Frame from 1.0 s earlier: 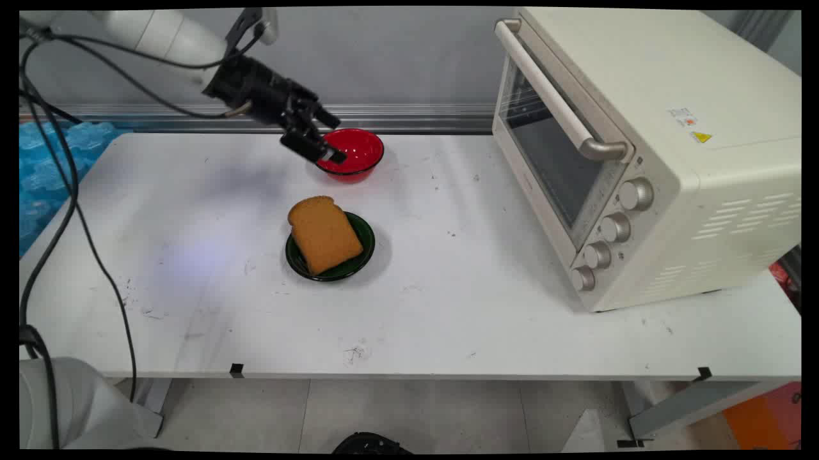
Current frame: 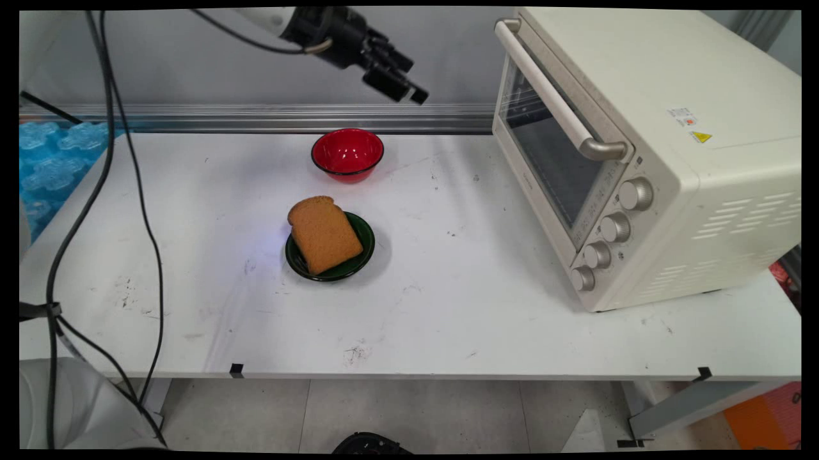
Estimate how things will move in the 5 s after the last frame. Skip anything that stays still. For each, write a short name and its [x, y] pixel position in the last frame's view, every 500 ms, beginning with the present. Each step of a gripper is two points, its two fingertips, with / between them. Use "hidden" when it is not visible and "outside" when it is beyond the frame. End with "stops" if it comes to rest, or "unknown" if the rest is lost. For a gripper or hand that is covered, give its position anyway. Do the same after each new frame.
oven door with glass window: [552, 132] [552, 132] [552, 132] [552, 132] [552, 132] [552, 132] [550, 132] [548, 133] [542, 135] [536, 137] [526, 143]
black robot gripper: [425, 98]/[411, 66] [463, 67]/[445, 35] [500, 34]/[482, 8] [519, 27]/[503, 6] [534, 33]/[517, 15] [542, 48]/[527, 32] [541, 59]/[529, 47] [536, 69]/[527, 59] [522, 78]/[515, 68] [508, 87]/[502, 78] [492, 106]/[485, 97]

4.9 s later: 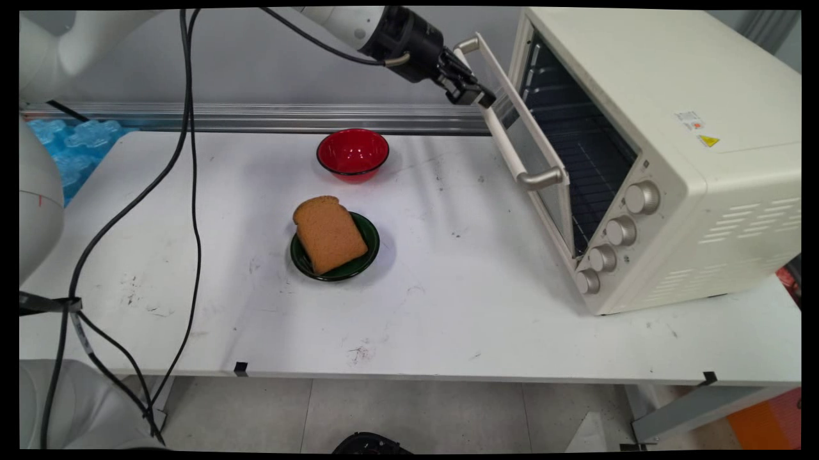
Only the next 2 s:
oven door with glass window: [529, 142] [512, 149] [503, 153] [498, 158] [491, 162]
black robot gripper: [493, 102]/[486, 93] [484, 131]/[479, 122] [476, 144]/[471, 135] [465, 153]/[461, 144] [453, 161]/[449, 152]

